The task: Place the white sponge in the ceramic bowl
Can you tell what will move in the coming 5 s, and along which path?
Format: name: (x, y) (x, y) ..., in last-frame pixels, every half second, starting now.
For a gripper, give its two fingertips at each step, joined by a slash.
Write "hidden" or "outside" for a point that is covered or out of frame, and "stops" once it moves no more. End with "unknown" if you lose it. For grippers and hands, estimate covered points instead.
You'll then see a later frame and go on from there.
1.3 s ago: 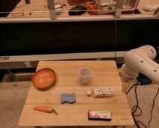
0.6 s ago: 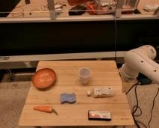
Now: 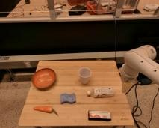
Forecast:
robot's right gripper: (122, 93)/(118, 75) (120, 93)/(115, 75) (110, 94)/(105, 75) (102, 93)/(96, 75) (97, 93)/(90, 75) (91, 94)/(84, 76) (87, 96)/(79, 79) (83, 97)/(74, 80) (78, 99)/(69, 84) (78, 101)/(68, 86) (78, 102)/(67, 89)

